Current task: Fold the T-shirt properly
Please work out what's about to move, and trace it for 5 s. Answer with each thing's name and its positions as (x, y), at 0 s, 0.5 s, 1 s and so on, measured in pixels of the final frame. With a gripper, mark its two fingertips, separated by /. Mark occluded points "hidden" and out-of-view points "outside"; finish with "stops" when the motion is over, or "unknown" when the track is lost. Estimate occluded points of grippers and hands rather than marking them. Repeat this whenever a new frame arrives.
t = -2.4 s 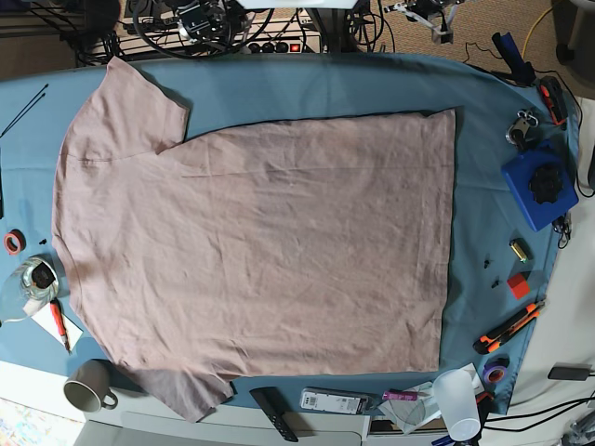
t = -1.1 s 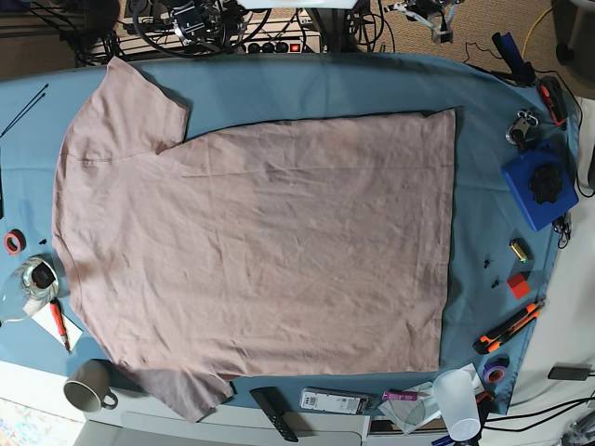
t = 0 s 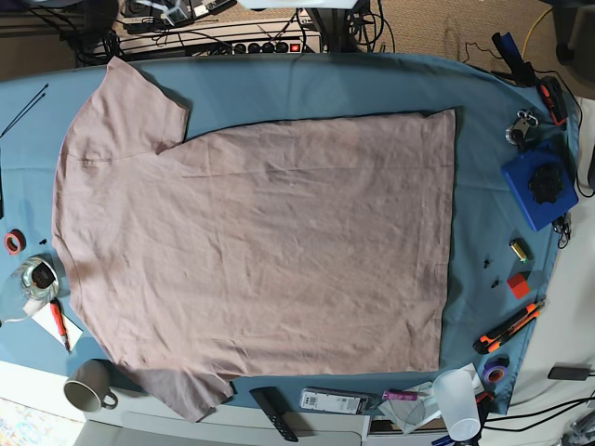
robot's left gripper: outside outside (470, 16)/(469, 16) (470, 22)/(469, 21) (507, 59)/(490, 56) (520, 89)/(501, 85) (520, 89)/(501, 85) (520, 92)/(501, 89) (485, 128)/(467, 127) (452, 131)/(436, 131) (432, 134)/(418, 134)
robot's right gripper: outside outside (102, 38)/(102, 38) (127, 42)/(104, 51) (123, 72)/(99, 81) (112, 86)/(92, 87) (122, 81)/(105, 80) (149, 82)/(138, 79) stops

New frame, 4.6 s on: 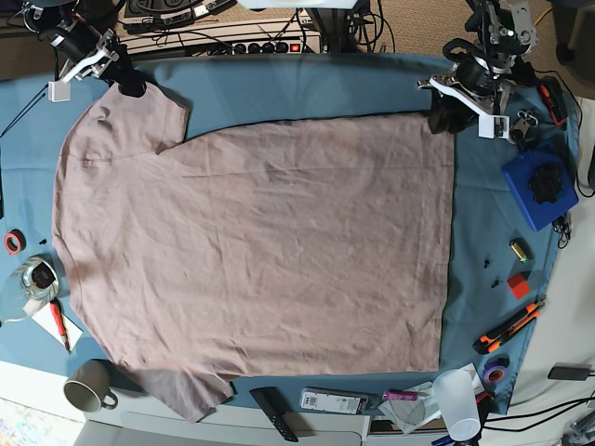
dusty pink T-shirt: (250, 245) (250, 245) (249, 245) (254, 232) (263, 205) (268, 202) (268, 214) (267, 224) (269, 234) stops
robot's left gripper: (450, 133)/(435, 133) (431, 134)/(420, 135) (423, 136)/(422, 136) (444, 120)/(443, 120) (470, 85)/(469, 85) (479, 89)/(478, 89) (495, 111)/(494, 111) (481, 127)/(480, 127) (504, 149)/(503, 149) (515, 174)/(514, 174) (508, 179)/(507, 179)
robot's right gripper: (150, 81)/(140, 78) (148, 80)/(141, 78) (144, 81)/(142, 81) (114, 70)/(113, 70) (125, 20)/(124, 20) (121, 40)/(120, 41) (105, 88)/(103, 88) (75, 123)/(73, 123) (102, 146)/(100, 146) (95, 153)/(93, 154) (77, 171)/(75, 171)

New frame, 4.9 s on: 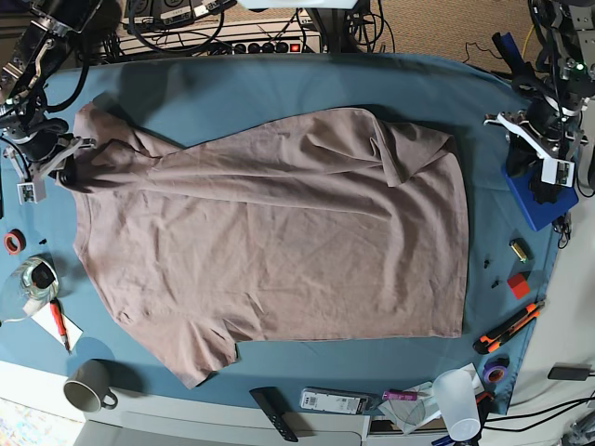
robot's left gripper: (513, 177)/(512, 177) (446, 179)/(431, 172) (409, 185)/(388, 173) (409, 185)/(387, 171) (402, 182)/(379, 168) (403, 180)/(383, 170) (379, 172)/(374, 169) (400, 178)/(398, 178) (400, 166)/(398, 165) (410, 180)/(385, 170) (415, 168)/(391, 161)

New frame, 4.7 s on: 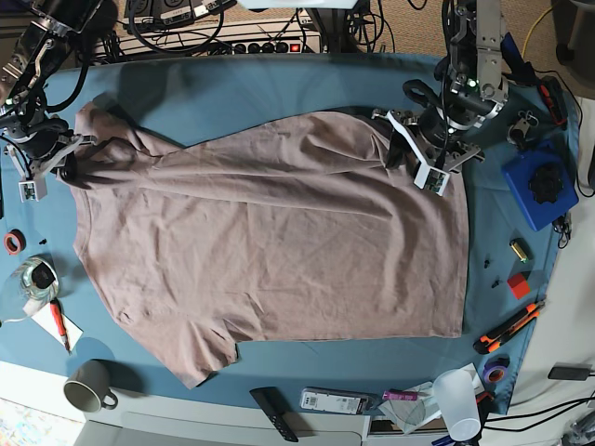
dusty pink T-shirt: (269, 237) (269, 236) (269, 235) (270, 234) (270, 234) (269, 236) (269, 230) (267, 220) (266, 218) (267, 228) (268, 239)
robot's left gripper: (411, 178)/(387, 169) (409, 166)/(392, 161) (411, 164)/(409, 164) (443, 141)/(441, 141) (454, 131)/(452, 130) (448, 155)/(446, 155) (476, 133)/(474, 132) (484, 118)/(482, 118) (479, 124)/(477, 124) (474, 143)/(472, 142) (470, 174)/(468, 174)
robot's right gripper: (77, 165)/(75, 165) (77, 165)/(76, 165) (77, 164)/(76, 165) (77, 165)/(76, 165) (78, 165)/(76, 165) (73, 181)/(71, 181) (79, 153)/(77, 153) (111, 102)/(109, 103) (97, 94)/(95, 95) (96, 127)/(94, 127) (95, 169)/(93, 169)

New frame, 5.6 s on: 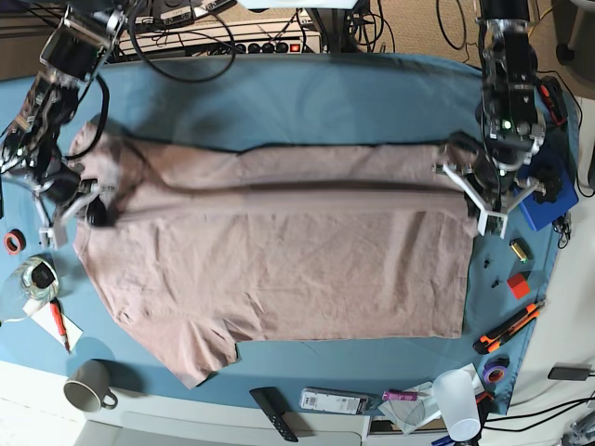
dusty pink T-shirt: (268, 245) (269, 257) stops
robot's left gripper: (475, 218)/(473, 217) (476, 259)/(474, 258) (475, 255)/(473, 255) (473, 261)/(471, 261) (482, 266)/(467, 265) (492, 287)/(473, 286) (488, 225)/(469, 221) (503, 160)/(482, 156) (496, 147)/(475, 143) stops
robot's right gripper: (108, 208)/(106, 208) (109, 239)/(107, 239) (108, 240)/(107, 240) (118, 263)/(116, 263) (123, 267)/(116, 266) (108, 296)/(96, 294) (42, 258)/(32, 254) (55, 203)/(36, 198) (90, 186)/(71, 180) (92, 185)/(75, 177) (116, 183)/(107, 175)

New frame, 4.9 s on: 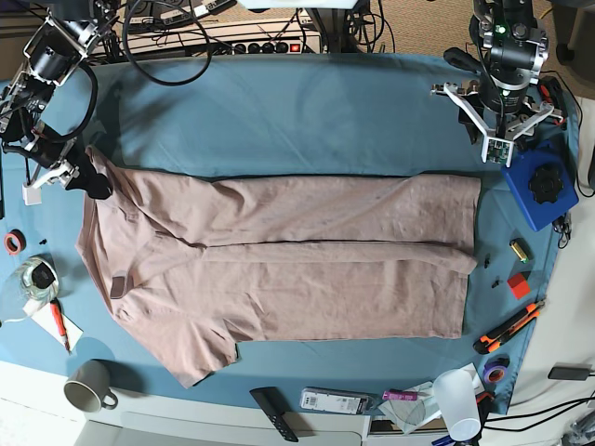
dusty pink T-shirt: (270, 260) (270, 260) (270, 260) (269, 260) (269, 260) (267, 257) (265, 253) (263, 248) (263, 227) (263, 200) (263, 186)
robot's left gripper: (496, 149)/(475, 145) (498, 168)/(476, 165) (480, 200)/(452, 198) (490, 219)/(464, 223) (475, 205)/(454, 211) (459, 209)/(454, 211) (457, 203)/(455, 204) (467, 180)/(465, 180) (472, 148)/(470, 148) (483, 121)/(481, 121) (483, 108)/(481, 108)
robot's right gripper: (117, 184)/(107, 175) (116, 181)/(106, 173) (115, 181)/(105, 172) (115, 180)/(105, 172) (109, 179)/(98, 171) (105, 170)/(103, 168) (87, 181)/(86, 180) (74, 171)/(72, 171) (63, 171)/(61, 170) (64, 136)/(62, 135) (71, 113)/(70, 112)

